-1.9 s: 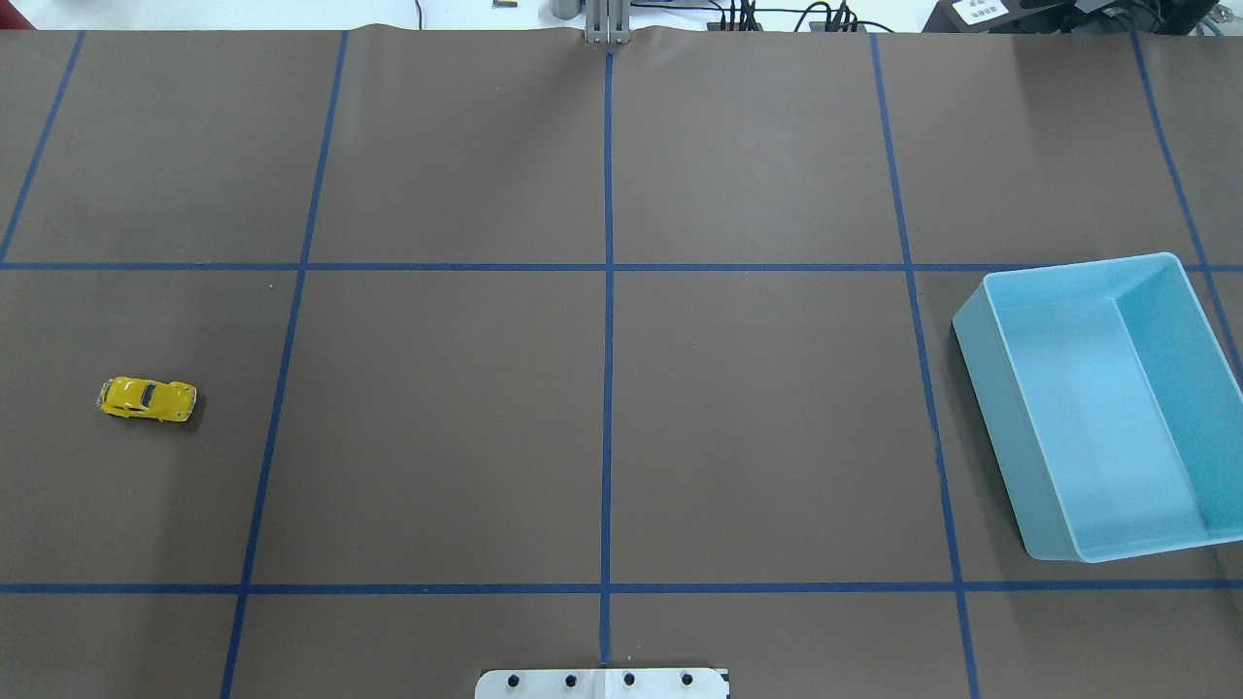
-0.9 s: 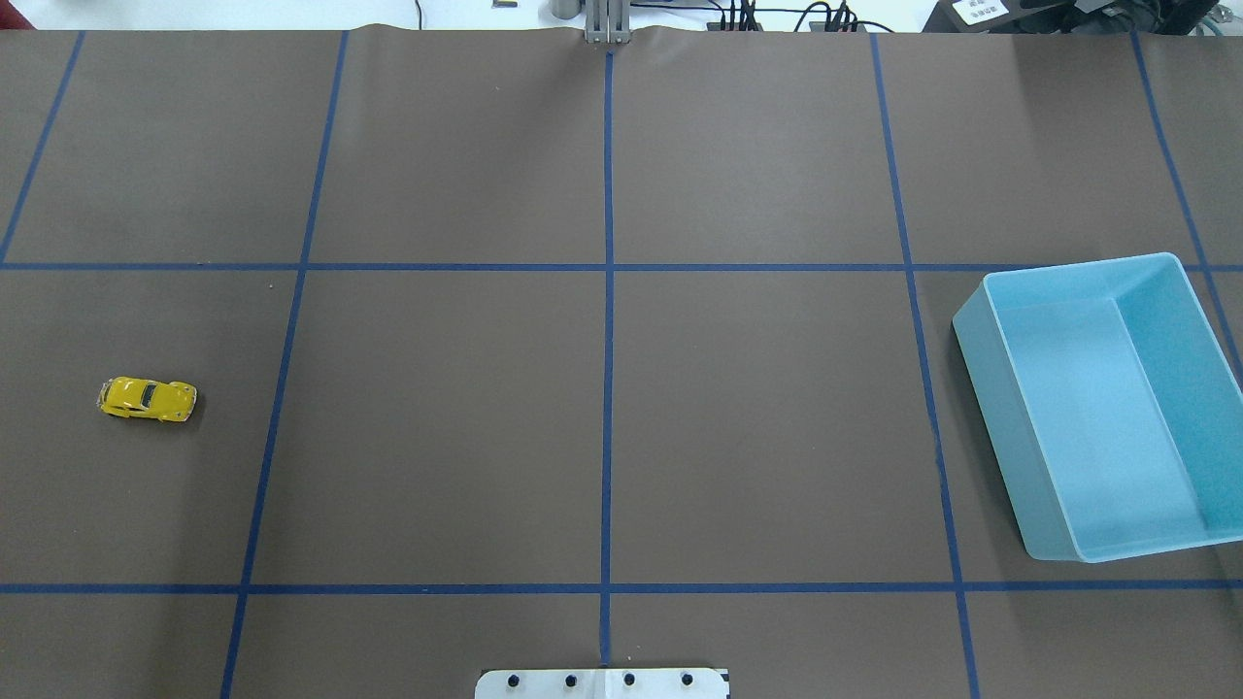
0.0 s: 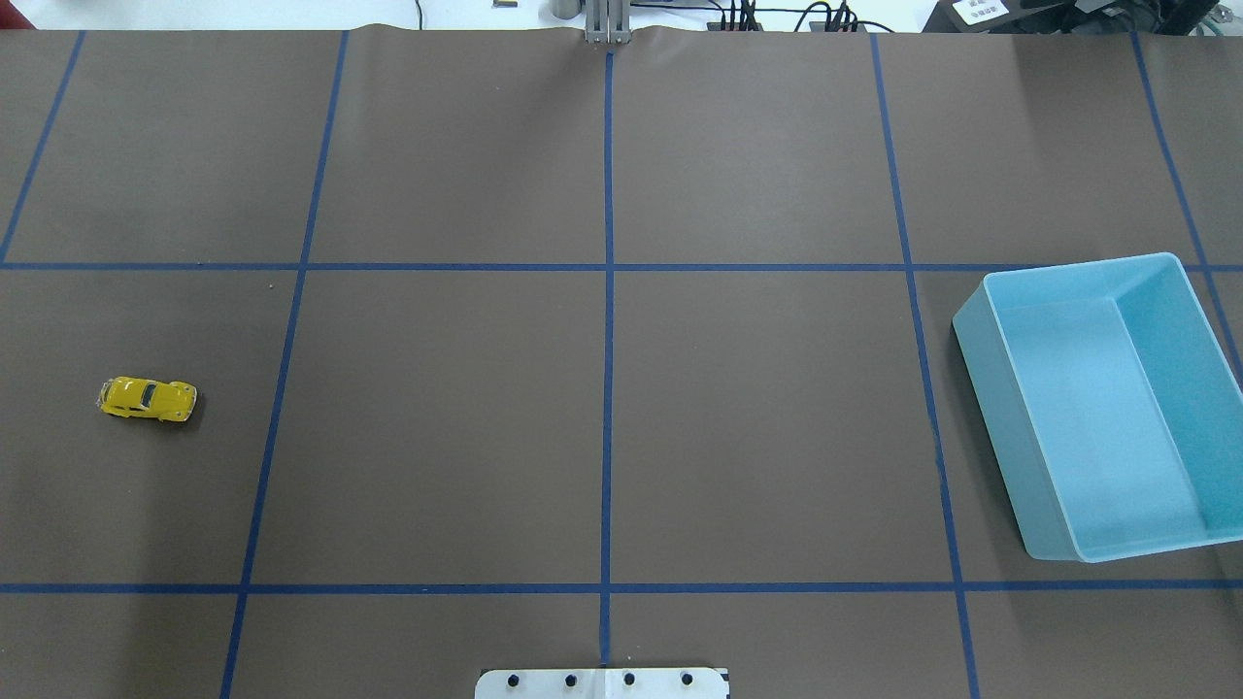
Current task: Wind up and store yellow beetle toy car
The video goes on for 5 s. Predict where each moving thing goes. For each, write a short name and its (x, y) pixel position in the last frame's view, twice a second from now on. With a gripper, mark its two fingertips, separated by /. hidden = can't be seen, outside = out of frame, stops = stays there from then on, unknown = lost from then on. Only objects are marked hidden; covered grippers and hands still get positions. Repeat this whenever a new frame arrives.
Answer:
robot's left gripper: outside outside (64, 371)/(51, 449) (69, 407)/(49, 484) (69, 393)/(48, 468) (93, 348)/(78, 422) (108, 337)/(93, 409) (119, 342)/(103, 414) (121, 356)/(103, 427) (129, 362)/(110, 431) (142, 362)/(125, 425)

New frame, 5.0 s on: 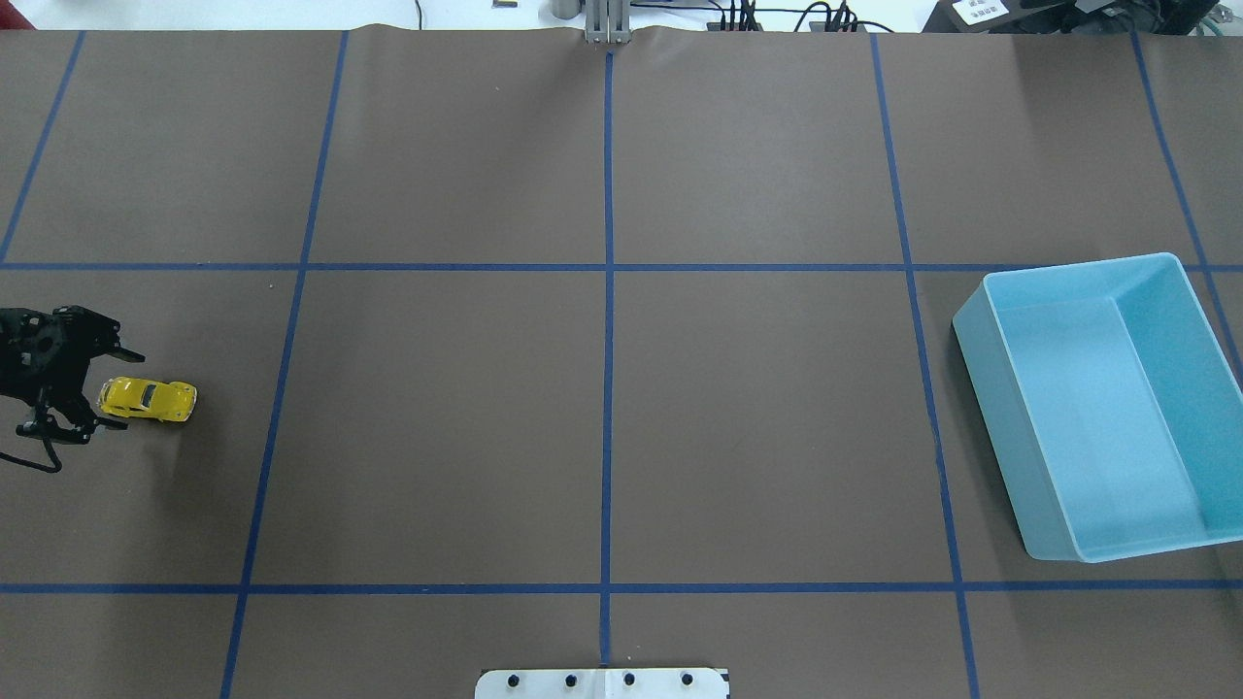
yellow beetle toy car: (148, 398) (150, 397) (161, 393) (196, 389) (271, 391) (283, 408) (258, 424) (234, 432) (215, 434) (205, 435) (254, 434)
robot's left gripper: (141, 362)/(124, 425) (152, 375)/(136, 428) (155, 385)/(145, 419) (194, 361)/(185, 396) (280, 372)/(271, 406) (292, 389)/(283, 423) (261, 409)/(251, 443) (235, 419)/(224, 454) (212, 421)/(201, 455) (201, 416)/(192, 450) (217, 396)/(208, 431)

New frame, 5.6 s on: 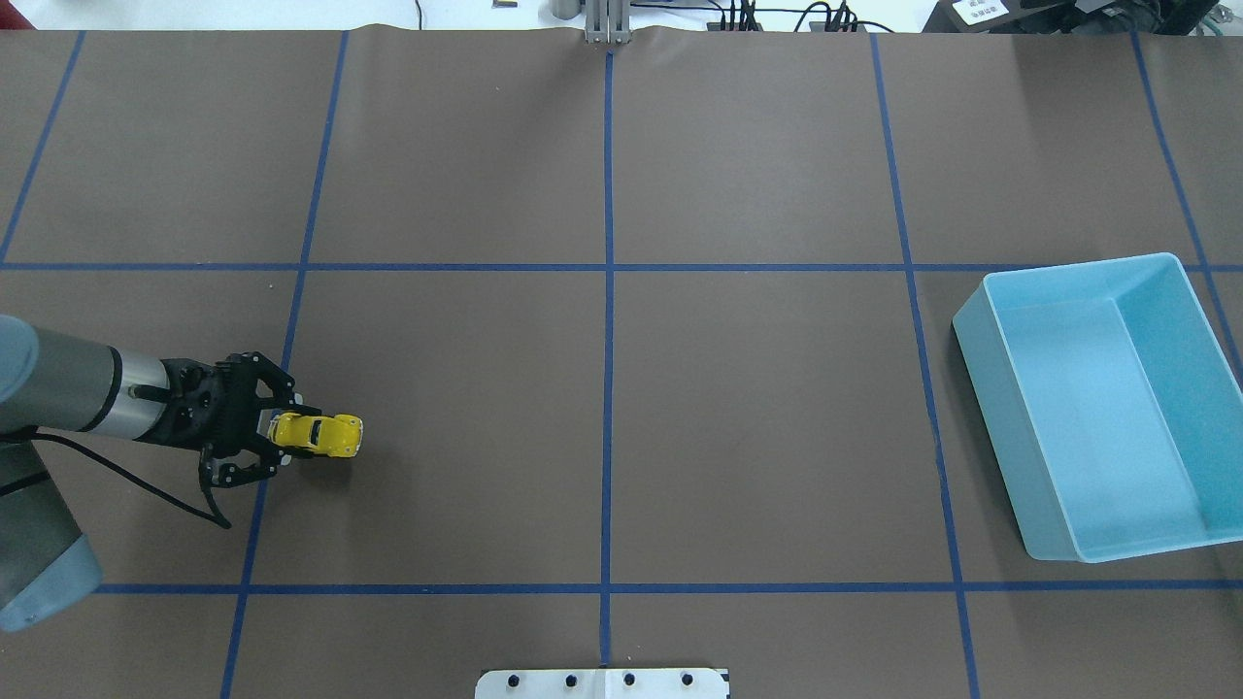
yellow beetle toy car: (317, 433) (323, 452) (306, 461) (286, 467) (264, 470) (249, 468) (271, 468) (398, 473) (628, 486) (803, 495) (862, 498)
robot's left gripper: (317, 413)/(310, 450) (330, 433)/(323, 469) (313, 443)/(305, 478) (291, 448)/(283, 483) (267, 452)/(259, 487) (252, 451)/(243, 486) (236, 434)/(225, 487) (207, 417)/(193, 492) (124, 388)/(119, 462) outside outside

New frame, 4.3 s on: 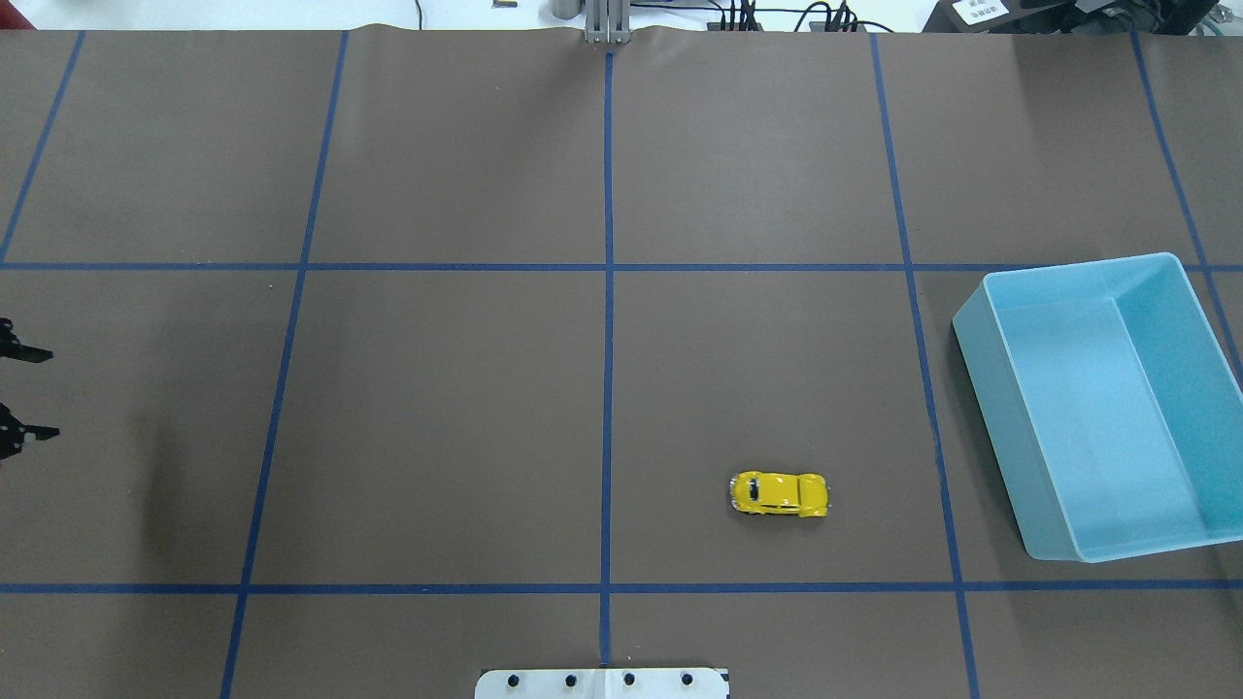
yellow beetle toy car: (779, 493) (838, 497) (874, 499) stops
robot's left gripper: (48, 360)/(54, 431) outside outside outside outside outside outside outside outside stops
robot's right gripper: outside outside outside outside outside outside outside (1110, 242)/(1154, 184) (946, 371)/(963, 301) (878, 523)/(879, 442) (912, 544)/(902, 462)

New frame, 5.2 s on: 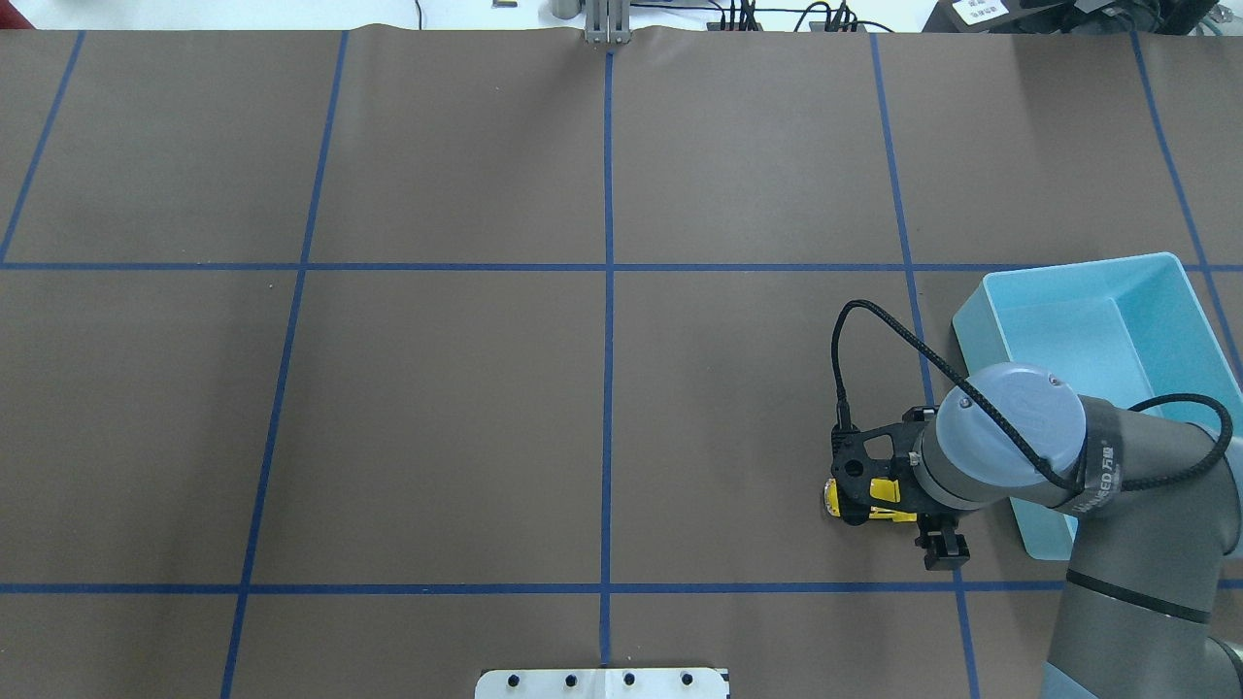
yellow beetle toy car: (874, 499) (874, 499) (874, 499) (873, 499) (868, 488) (877, 454) (935, 403) (1043, 351) (1133, 338) (1107, 370) (1080, 402)
robot's right gripper: (926, 536)/(913, 456) (932, 520)/(920, 442) (913, 527)/(901, 452) (907, 526)/(895, 453) (899, 514)/(889, 453) (901, 479)/(896, 437) (952, 413)/(953, 369) (1060, 360)/(1070, 320) (1162, 374)/(1173, 336) (1170, 383)/(1185, 337) (1174, 378)/(1199, 314)

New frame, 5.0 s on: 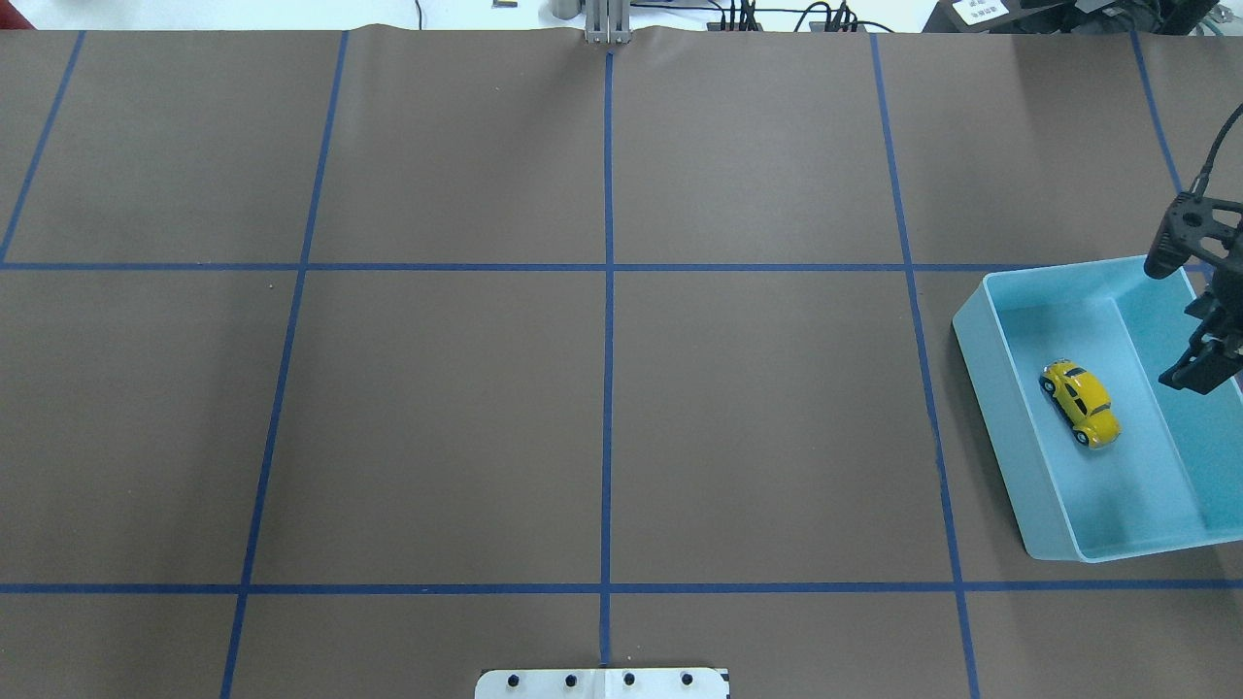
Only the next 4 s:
robot's right gripper: (1173, 380)/(1197, 316) outside outside outside outside outside outside outside outside

